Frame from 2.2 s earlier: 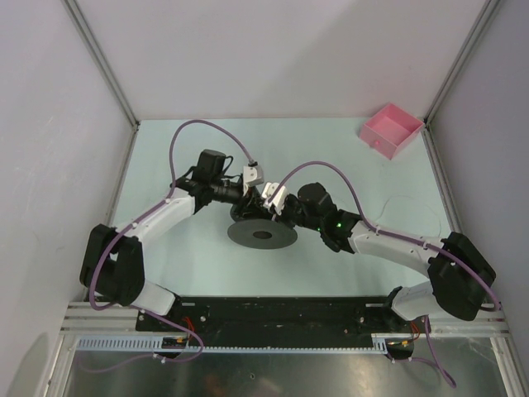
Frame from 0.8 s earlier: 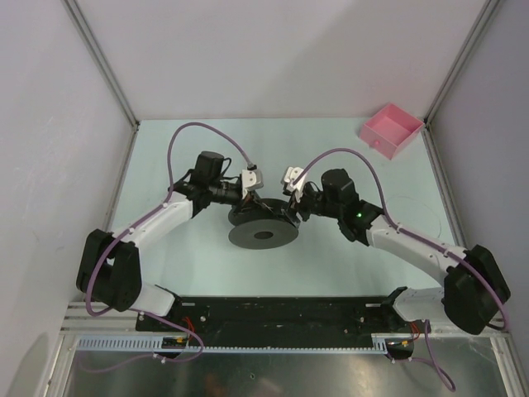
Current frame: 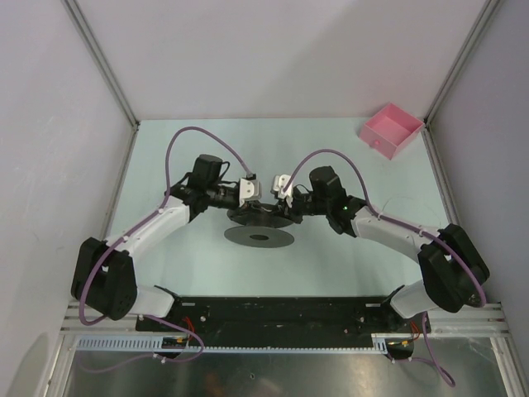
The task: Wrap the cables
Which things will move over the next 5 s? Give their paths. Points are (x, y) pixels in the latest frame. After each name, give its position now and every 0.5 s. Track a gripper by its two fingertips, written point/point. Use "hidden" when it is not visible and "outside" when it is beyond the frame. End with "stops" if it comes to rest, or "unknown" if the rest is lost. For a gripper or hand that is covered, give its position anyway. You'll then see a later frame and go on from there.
dark grey spool: (260, 227) (259, 226) (260, 225) (260, 225) (258, 218) (255, 190) (256, 159) (257, 141) (252, 123) (241, 116) (251, 156)
thin white cable: (382, 208) (382, 208) (382, 208) (382, 208) (371, 201) (343, 194) (316, 195) (297, 198) (291, 190) (287, 184) (308, 174)
robot's left gripper: (265, 211)/(265, 211) (268, 207)/(268, 212) (268, 210)/(268, 210) (267, 210)/(267, 210) (265, 203)/(265, 203) (256, 170)/(256, 170) (251, 134)/(251, 134) (250, 120)/(250, 120) (241, 101)/(241, 101) (218, 94)/(218, 94) (244, 141)/(244, 141)
robot's right gripper: (270, 212)/(270, 212) (269, 212)/(269, 212) (270, 212)/(270, 212) (269, 211)/(269, 211) (274, 210)/(279, 189) (320, 189)/(335, 170) (319, 211)/(329, 193) (298, 213)/(305, 197) (296, 204)/(296, 204) (296, 203)/(296, 203) (290, 167)/(290, 167)

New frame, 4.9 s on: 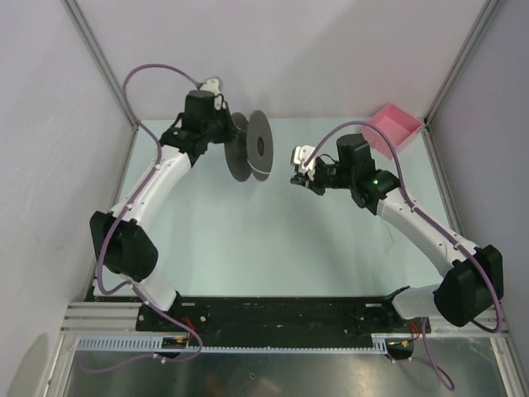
dark grey spool: (249, 146) (259, 184) (257, 161) (255, 137) (238, 78) (208, 43) (227, 45) (250, 66) (249, 65) (247, 65) (227, 71)
thin white cable: (309, 183) (305, 148) (298, 166) (290, 182) (269, 148) (249, 120) (268, 121) (281, 135) (278, 134) (273, 132) (258, 138)
robot's left gripper: (237, 130)/(237, 130) (256, 164)/(256, 164) (254, 150)/(254, 150) (242, 115)/(242, 115) (214, 60)/(214, 60) (172, 21)/(172, 21) (201, 24)/(201, 24) (227, 55)/(227, 55) (225, 56)/(225, 56) (223, 55)/(223, 55) (207, 62)/(207, 62)
robot's right gripper: (291, 180)/(291, 180) (296, 124)/(296, 124) (309, 126)/(309, 126) (313, 153)/(324, 136) (308, 157)/(321, 139) (304, 157)/(317, 137) (295, 159)/(307, 138) (273, 174)/(285, 152) (268, 165)/(282, 145) (258, 172)/(266, 159) (262, 184)/(262, 184)

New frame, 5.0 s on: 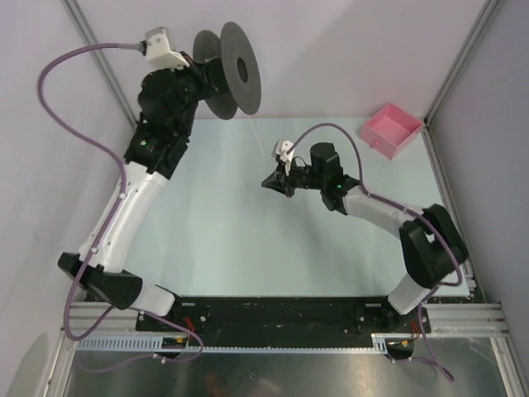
dark grey spool: (226, 71) (256, 156) (263, 181) (265, 133) (263, 93) (257, 85) (253, 77) (249, 73) (246, 74) (246, 74) (247, 118)
thin white cable: (257, 138) (271, 164) (279, 149) (285, 141) (289, 154) (290, 134) (290, 119) (286, 131) (290, 109) (287, 109) (255, 135)
robot's left gripper: (208, 63)/(208, 63) (248, 140)/(248, 140) (258, 162)/(258, 162) (254, 110)/(254, 110) (240, 73)/(240, 73) (233, 69)/(233, 69) (229, 64)/(229, 64) (224, 62)/(224, 62) (221, 64)/(221, 64) (219, 63)/(219, 63) (225, 99)/(225, 99)
robot's right gripper: (262, 184)/(262, 184) (271, 167)/(271, 167) (303, 122)/(303, 122) (305, 133)/(305, 133) (301, 155)/(313, 135) (284, 153)/(295, 134) (287, 142)/(300, 131) (287, 155)/(302, 146) (279, 150)/(294, 145) (287, 153)/(287, 153) (271, 181)/(271, 181)

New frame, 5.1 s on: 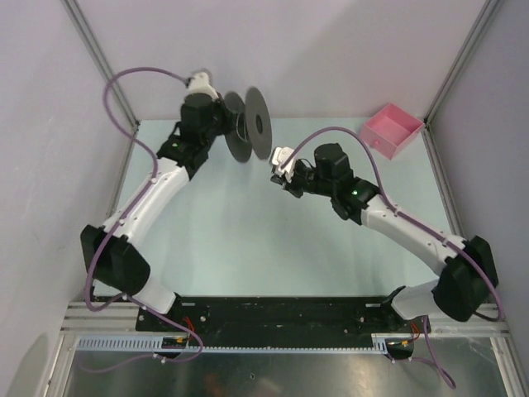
dark grey spool: (247, 125) (264, 169) (267, 167) (263, 141) (260, 114) (256, 116) (252, 130) (250, 138) (253, 139) (255, 128) (256, 111)
thin white cable: (250, 139) (265, 165) (272, 155) (271, 136) (265, 118) (259, 119) (255, 132) (253, 140) (256, 142) (259, 134) (261, 125)
robot's left gripper: (232, 112)/(232, 112) (255, 156)/(255, 156) (258, 150)/(258, 150) (252, 120)/(252, 120) (236, 94)/(236, 94) (233, 99)/(233, 99) (239, 107)/(239, 107) (240, 113)/(240, 113) (243, 115)/(243, 115) (242, 105)/(242, 105) (236, 95)/(236, 95)
robot's right gripper: (272, 178)/(272, 178) (283, 144)/(283, 144) (309, 128)/(309, 128) (312, 142)/(315, 136) (307, 149)/(317, 134) (305, 142)/(317, 127) (303, 160)/(314, 139) (291, 171)/(299, 149) (286, 167)/(290, 156) (288, 165)/(288, 165) (278, 172)/(278, 172)

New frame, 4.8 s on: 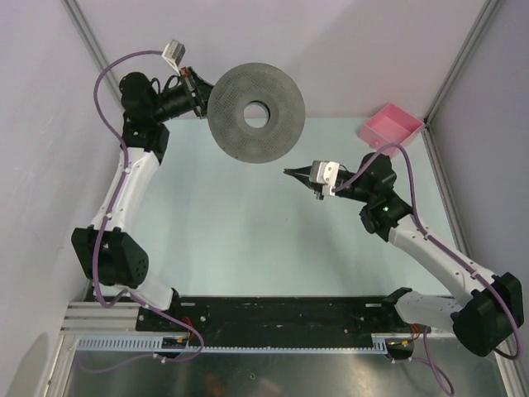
dark grey spool: (256, 113) (257, 106) (258, 120) (258, 120) (260, 117) (264, 120) (261, 138) (259, 123) (257, 97) (255, 73) (258, 66)
thin white cable: (260, 122) (264, 132) (252, 130) (252, 125) (258, 119) (263, 121) (260, 140) (258, 126) (257, 100) (256, 77) (259, 71)
robot's left gripper: (239, 97)/(239, 97) (236, 99)/(236, 99) (237, 115)/(237, 115) (238, 117)/(238, 117) (244, 109)/(244, 109) (252, 110)/(252, 110) (252, 123)/(252, 123) (251, 121)/(251, 121) (227, 76)/(227, 76) (230, 72)/(230, 72) (233, 62)/(233, 62)
robot's right gripper: (283, 170)/(283, 170) (265, 163)/(265, 163) (250, 139)/(250, 139) (247, 133)/(247, 133) (256, 135)/(256, 135) (260, 134)/(260, 134) (288, 110)/(288, 110) (299, 121)/(311, 106) (324, 116)/(342, 104) (303, 118)/(319, 103) (287, 121)/(299, 104)

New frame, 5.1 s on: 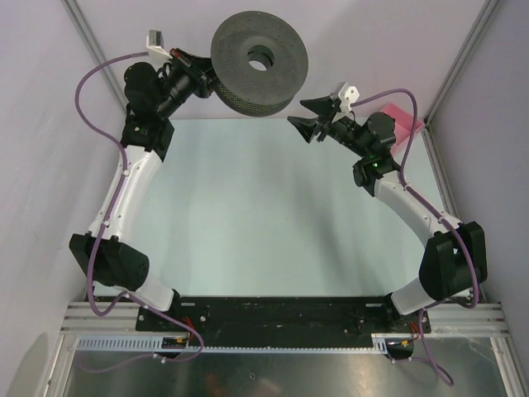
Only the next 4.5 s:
dark grey spool: (259, 64) (260, 68) (258, 74) (254, 85) (258, 105) (259, 115) (265, 126) (273, 136) (273, 142) (271, 134)
thin white cable: (260, 69) (261, 72) (264, 80) (264, 96) (265, 118) (262, 125) (261, 132) (269, 141) (271, 146) (269, 137)
robot's left gripper: (233, 60)/(233, 60) (233, 63)/(233, 63) (238, 73)/(238, 73) (225, 79)/(225, 79) (235, 101)/(235, 101) (236, 108)/(236, 108) (246, 125)/(246, 125) (256, 136)/(256, 136) (259, 144)/(259, 144) (255, 137)/(255, 137)
robot's right gripper: (289, 116)/(300, 102) (291, 109)/(301, 97) (297, 102)/(297, 102) (289, 120)/(289, 120) (268, 150)/(268, 150) (267, 137)/(267, 137) (255, 136)/(255, 136) (263, 145)/(263, 145) (266, 148)/(266, 148) (263, 139)/(263, 139)

